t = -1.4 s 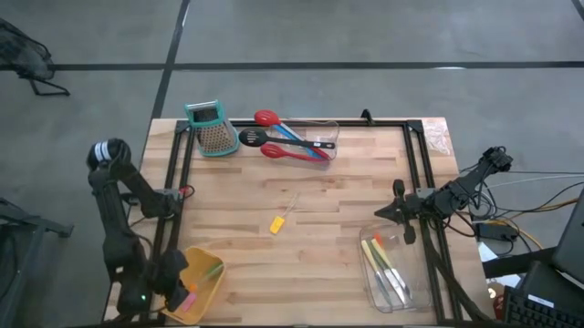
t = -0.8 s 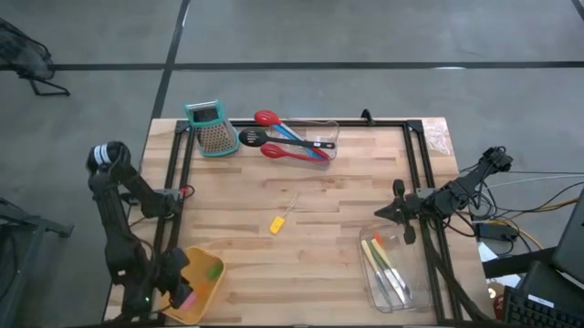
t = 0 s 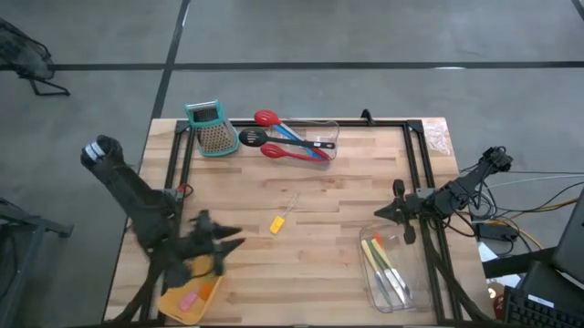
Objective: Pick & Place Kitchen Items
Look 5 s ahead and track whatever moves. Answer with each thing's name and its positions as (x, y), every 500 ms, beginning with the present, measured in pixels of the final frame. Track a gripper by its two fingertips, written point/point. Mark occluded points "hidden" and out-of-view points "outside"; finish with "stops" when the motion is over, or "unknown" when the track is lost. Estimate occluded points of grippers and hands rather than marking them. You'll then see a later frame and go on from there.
yellow silicone brush with clear handle: (284, 214) (284, 214) (284, 214) (284, 214) (285, 214) (288, 215) (291, 220) (291, 220) (292, 221) (291, 220) (276, 238)
robot's left gripper: (239, 229)/(242, 237) (267, 215)/(272, 223) (274, 216)/(280, 223) (276, 217)/(284, 227) (276, 219)/(283, 226) (279, 222)/(280, 224) (279, 225)/(280, 225) (272, 220)/(275, 230) (272, 214)/(274, 224) (272, 219)/(273, 222) (266, 230)/(266, 230)

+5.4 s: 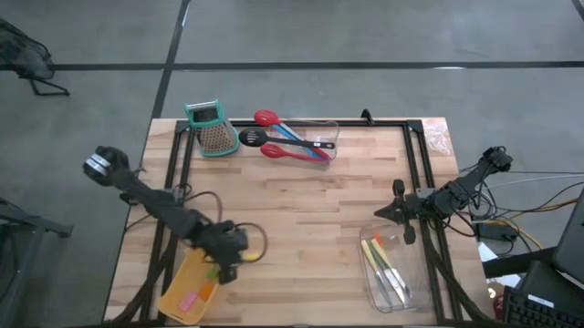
yellow silicone brush with clear handle: (261, 256) (242, 263) (223, 270) (204, 277) stops
robot's left gripper: (245, 262)/(245, 262) (194, 279)/(194, 280) (182, 287)/(184, 289) (201, 269)/(202, 275) (223, 241)/(224, 249) (239, 253)/(237, 264) (262, 229)/(261, 239) (249, 203)/(248, 212) (234, 196)/(234, 205) (227, 197)/(226, 206) (227, 195)/(227, 203)

